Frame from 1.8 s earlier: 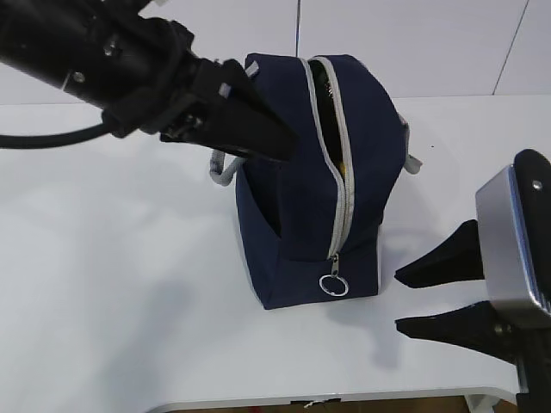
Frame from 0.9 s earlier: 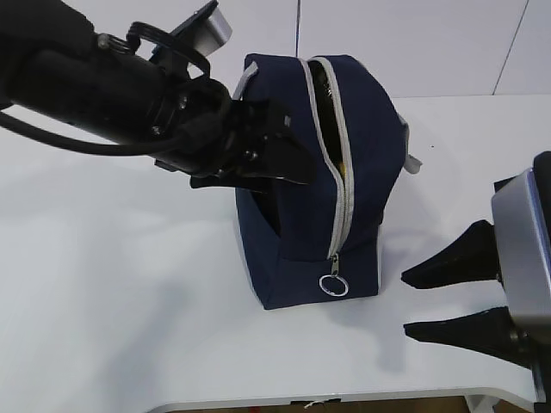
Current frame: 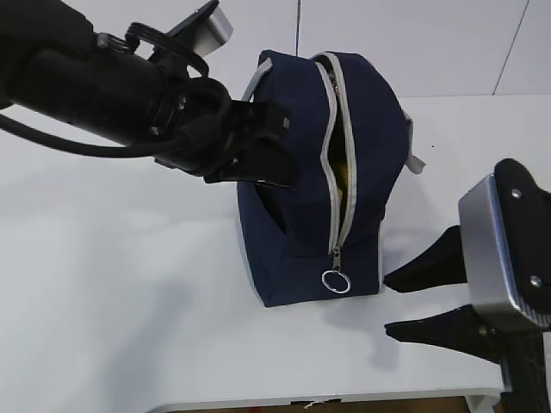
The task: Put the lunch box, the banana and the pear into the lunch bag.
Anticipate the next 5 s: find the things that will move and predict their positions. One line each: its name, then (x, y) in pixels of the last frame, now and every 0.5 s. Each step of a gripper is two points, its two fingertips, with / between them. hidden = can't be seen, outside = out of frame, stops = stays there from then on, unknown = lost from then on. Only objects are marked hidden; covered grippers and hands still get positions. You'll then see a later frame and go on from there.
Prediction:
robot's right gripper: (392, 334)/(388, 286) (370, 320)/(374, 281) (339, 323)/(347, 286) (336, 308)/(350, 278) (334, 333)/(345, 301) (328, 321)/(340, 289) (313, 314)/(324, 283) (312, 310)/(319, 292) (312, 304)/(319, 286) (317, 294)/(318, 292) (329, 273)/(330, 271)

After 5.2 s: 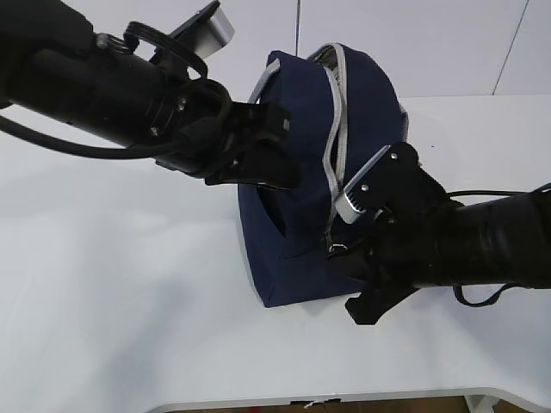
robot's left gripper: (299, 176)/(299, 176) (298, 175)/(299, 175) (298, 175)/(299, 175) (298, 175)/(299, 175) (298, 175)/(299, 174) (298, 175)/(299, 174) (296, 176)/(296, 176) (296, 168)/(296, 168) (285, 158)/(300, 155) (253, 151)/(290, 150) (270, 200)/(298, 226)
robot's right gripper: (331, 267)/(332, 266) (332, 295)/(333, 294) (347, 306)/(348, 304) (358, 304)/(359, 302) (364, 271)/(365, 270) (362, 240)/(363, 239) (352, 193)/(353, 192) (359, 151)/(360, 150) (356, 162)/(358, 161) (356, 163)/(358, 162) (358, 166)/(359, 166)

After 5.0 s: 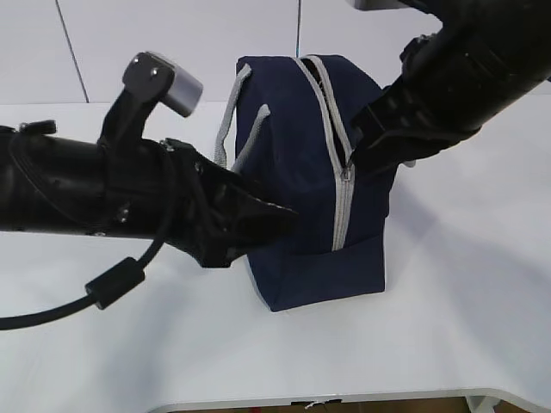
navy and white lunch bag: (312, 179) (312, 181) (313, 178) (315, 179) (317, 180) (318, 181) (315, 182) (310, 182) (303, 182) (303, 182) (296, 177)
robot's left gripper: (270, 200)/(298, 226) (286, 195)/(312, 225) (296, 211)/(310, 228) (298, 215)/(298, 215) (300, 213)/(300, 214) (299, 213)/(299, 213) (298, 213)/(298, 213) (297, 213)/(297, 213) (292, 227)/(292, 227) (284, 226)/(284, 226) (212, 186)/(212, 186)
robot's right gripper: (358, 166)/(359, 166) (360, 176)/(361, 175) (359, 164)/(360, 163) (367, 164)/(368, 164) (364, 117)/(365, 117) (343, 59)/(344, 58) (315, 47)/(316, 46) (298, 44)/(299, 43) (282, 40)/(283, 39) (295, 57)/(295, 56) (321, 74)/(321, 73)

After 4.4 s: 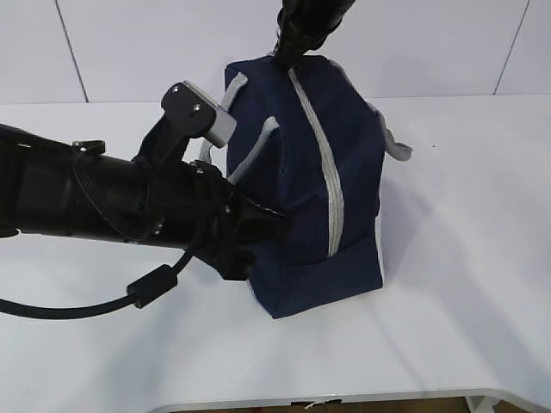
navy and white lunch bag: (305, 182) (297, 178) (290, 173) (283, 169) (282, 168) (282, 168) (282, 168) stops
robot's left gripper: (290, 228)/(290, 228) (227, 193)/(227, 193) (184, 143)/(184, 143) (185, 126)/(185, 126) stops
robot's right gripper: (289, 48)/(289, 46) (322, 81)/(323, 80) (333, 114)/(333, 113) (351, 121)/(352, 121) (382, 109)/(384, 109) (390, 106)/(392, 107) (382, 93)/(384, 94) (357, 93)/(359, 94) (372, 72)/(373, 73) (356, 80)/(357, 82) (371, 75)/(372, 77)

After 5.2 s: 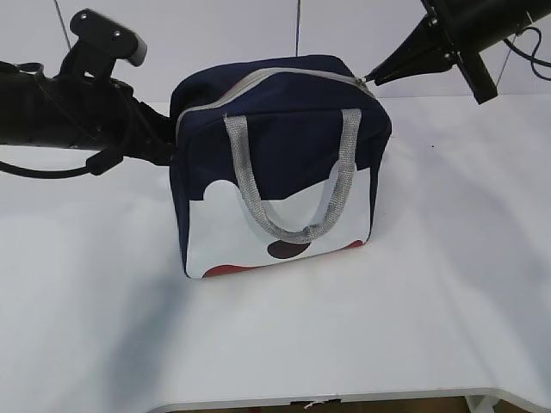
robot's left gripper: (182, 129)/(182, 129) (180, 130)/(180, 130) (178, 130)/(178, 130) (182, 128)/(182, 128) (168, 103)/(178, 110) (242, 22)/(259, 60) (340, 76)/(349, 116) (335, 93)/(343, 126) (329, 103)/(329, 105) (314, 100)/(315, 101) (298, 76)/(298, 77)
robot's right gripper: (372, 76)/(373, 78) (383, 90)/(384, 91) (398, 93)/(399, 94) (417, 104)/(419, 105) (420, 105)/(421, 106) (410, 108)/(411, 109) (405, 105)/(406, 105) (398, 100)/(400, 101) (398, 100)/(399, 101) (409, 98)/(411, 99) (417, 127)/(418, 128)

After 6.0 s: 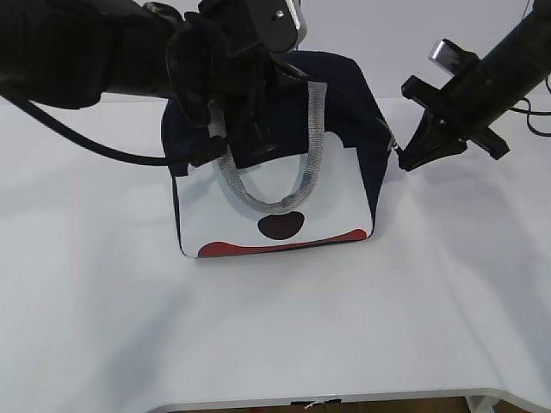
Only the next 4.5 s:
robot's left gripper: (297, 75)/(297, 76) (297, 77)/(297, 78) (307, 83)/(308, 84) (318, 91)/(318, 92) (314, 69)/(329, 105) (324, 67)/(341, 106) (270, 134)/(265, 181) (138, 66)/(141, 108) outside/(27, 13) outside
robot's right gripper: (404, 166)/(405, 166) (391, 169)/(393, 170) (393, 155)/(412, 153) (420, 168)/(421, 147) (422, 169)/(418, 145) (424, 165)/(420, 141) (431, 140)/(428, 114) (453, 83)/(455, 54) (497, 21)/outside outside

